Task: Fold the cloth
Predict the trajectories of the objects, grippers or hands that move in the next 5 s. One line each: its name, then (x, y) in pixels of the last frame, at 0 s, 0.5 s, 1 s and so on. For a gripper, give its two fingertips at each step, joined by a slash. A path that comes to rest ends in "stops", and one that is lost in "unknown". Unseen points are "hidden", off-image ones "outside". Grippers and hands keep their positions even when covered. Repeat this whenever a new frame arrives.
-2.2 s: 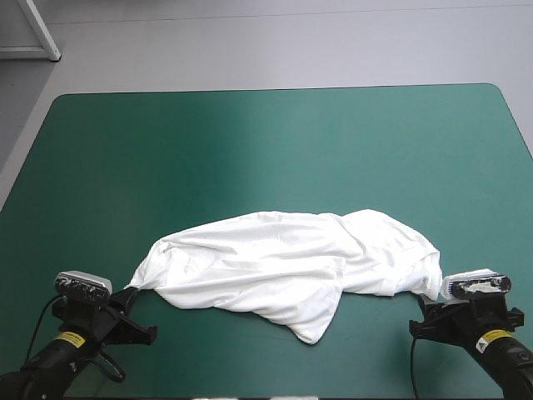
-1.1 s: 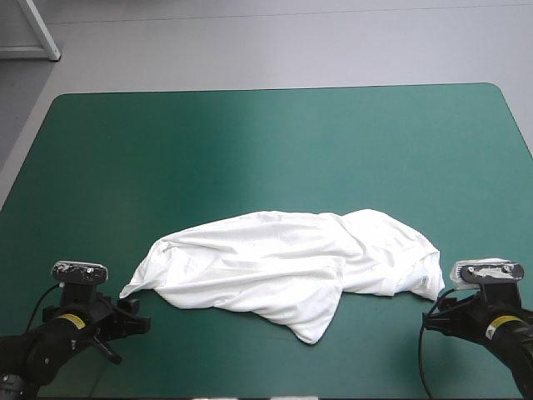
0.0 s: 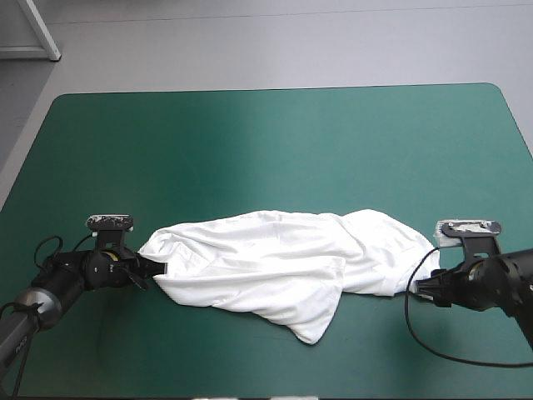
white T-shirt: (288, 262) (288, 262) (274, 253) (274, 236) (277, 219) (279, 225) (262, 209) (258, 206) (261, 211) stops
left gripper: (142, 259)/(145, 263) (142, 259)/(145, 263) (125, 207)/(128, 211) outside outside (1, 133)/(1, 138) (80, 117)/(82, 121) (126, 119)/(133, 124) (151, 132)/(166, 139) (118, 134)/(139, 139) (90, 152)/(113, 155)
right gripper: (421, 289)/(441, 274) (408, 281)/(415, 277) (417, 218)/(421, 215) (459, 162)/(462, 158) (509, 109)/(510, 104) (478, 89)/(483, 83) (409, 104)/(414, 100) (374, 116)/(386, 113) (361, 125)/(384, 123) (367, 158)/(386, 148) (365, 255)/(367, 225)

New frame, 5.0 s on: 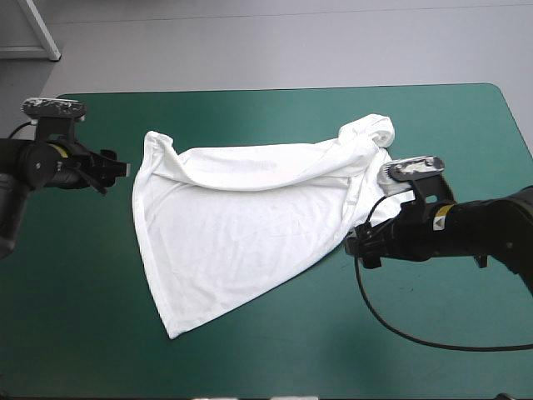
white T-shirt: (261, 211) (261, 211) (261, 211) (261, 211) (261, 211) (261, 211) (267, 200) (251, 141) (227, 113) (219, 143) (239, 181)
left gripper: (88, 152)/(112, 156) (131, 149)/(157, 154) (139, 165)/(160, 168) (151, 164)/(156, 167) (152, 164)/(156, 167) (152, 164)/(156, 167) (141, 145)/(145, 147) (66, 66)/(70, 70) outside outside (54, 27)/(59, 32)
right gripper: (365, 260)/(366, 229) (305, 316)/(299, 287) (246, 363)/(234, 335) (206, 369)/(194, 339) (193, 356)/(183, 327) (188, 330)/(182, 315) (195, 276)/(194, 271) (319, 114)/(322, 109) outside outside (355, 11)/(360, 7)

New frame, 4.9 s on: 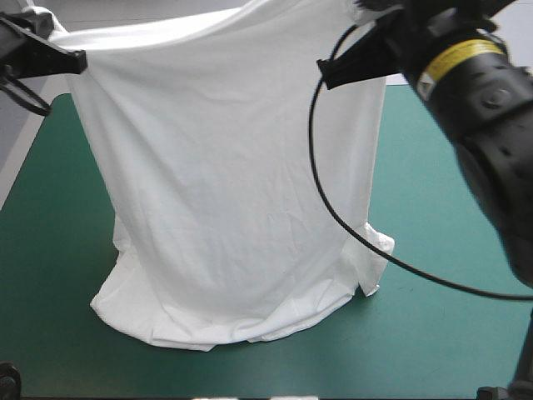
white T-shirt: (239, 177) (241, 199) (242, 217) (241, 235) (241, 235) (241, 235) (241, 235) (241, 235) (241, 235) (237, 212) (229, 181)
left gripper: (42, 18)/(47, 23) (114, 69)/(118, 73) (145, 91)/(155, 94) (128, 128)/(149, 129) (95, 175)/(121, 177) (99, 226)/(128, 228) (104, 276)/(135, 279) (117, 287)/(130, 290) (122, 285)/(127, 288) (103, 236)/(108, 240) (72, 165)/(76, 170)
right gripper: (360, 7)/(365, 3) (332, 33)/(337, 30) (339, 65)/(349, 62) (350, 114)/(372, 110) (373, 172)/(396, 165) (381, 221)/(399, 207) (390, 271)/(402, 249) (362, 284)/(377, 263) (351, 274)/(359, 265) (353, 229)/(358, 225) (359, 167)/(363, 162)

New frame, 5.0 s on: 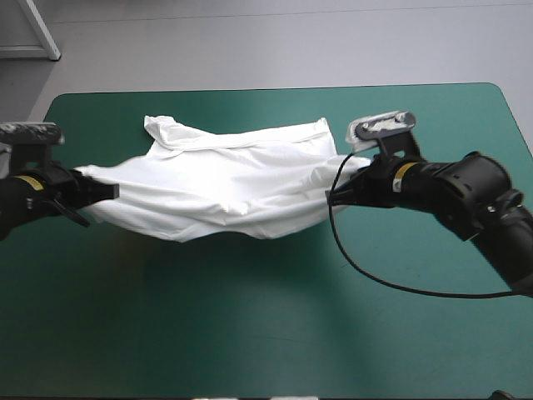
white T-shirt: (233, 183) (233, 167) (246, 186) (236, 229) (238, 236) stops
left gripper: (80, 175)/(84, 179) outside outside (74, 92)/(78, 97) (121, 107)/(130, 110) (128, 122)/(148, 123) (109, 158)/(133, 159) (99, 244)/(126, 245) (97, 312)/(128, 316) (100, 323)/(131, 326) (117, 318)/(134, 321)
right gripper: (356, 177)/(360, 173) (437, 72)/(443, 67) (454, 45)/(460, 40) (353, 101)/(358, 97) (324, 110)/(336, 109) (335, 120)/(357, 119) (371, 163)/(388, 151) (389, 233)/(398, 211) (387, 257)/(393, 233) (382, 270)/(384, 245) (359, 272)/(368, 255)

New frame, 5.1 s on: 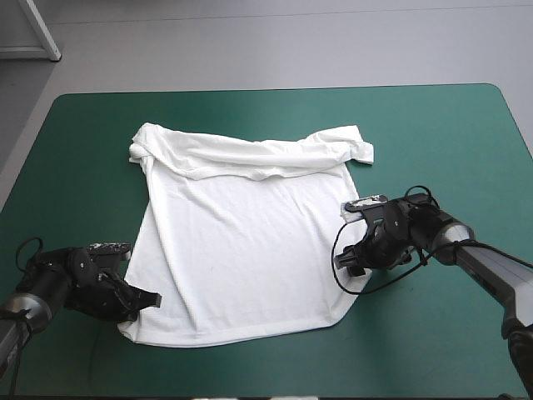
white T-shirt: (240, 238) (240, 238) (243, 211) (243, 165) (237, 134) (250, 140) (263, 120) (265, 69) (266, 137) (272, 151) (273, 210)
left gripper: (121, 317)/(134, 320) (132, 313)/(137, 316) (123, 252)/(127, 256) (67, 137)/(72, 141) outside (65, 0)/(70, 0) (79, 0)/(84, 0) (103, 0)/(108, 0) (159, 108)/(163, 110) (152, 167)/(157, 170) (126, 268)/(131, 271)
right gripper: (354, 272)/(364, 258) (354, 268)/(359, 265) (354, 233)/(359, 229) (385, 120)/(390, 115) outside (387, 0)/(393, 0) (387, 0)/(393, 0) (387, 0)/(393, 0) (351, 114)/(357, 113) (371, 183)/(376, 181) (408, 283)/(413, 281)

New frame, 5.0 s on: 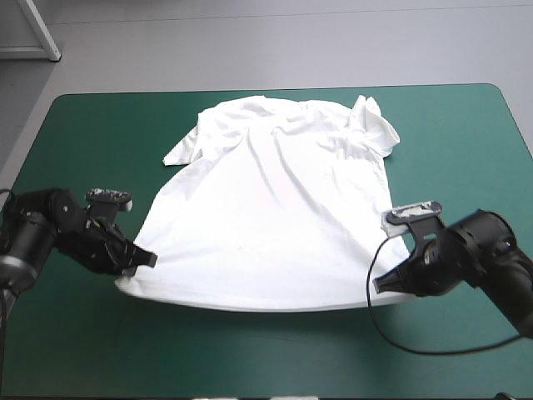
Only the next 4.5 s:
white T-shirt: (273, 213) (281, 243) (281, 246) (281, 246) (281, 246) (281, 246) (281, 246) (281, 246) (282, 238) (283, 223)
left gripper: (125, 273)/(130, 276) (126, 337)/(131, 339) (119, 331)/(140, 331) (131, 269)/(159, 273) (159, 194)/(185, 202) (175, 188)/(185, 191) (180, 186)/(185, 188) (180, 186)/(185, 188) (176, 172)/(181, 174) (169, 148)/(174, 149)
right gripper: (410, 288)/(415, 286) (424, 361)/(429, 359) (417, 364)/(438, 355) (404, 342)/(426, 329) (395, 301)/(419, 289) (384, 229)/(415, 224) (376, 203)/(410, 203) (376, 197)/(400, 198) (386, 173)/(390, 172) (390, 134)/(395, 133)

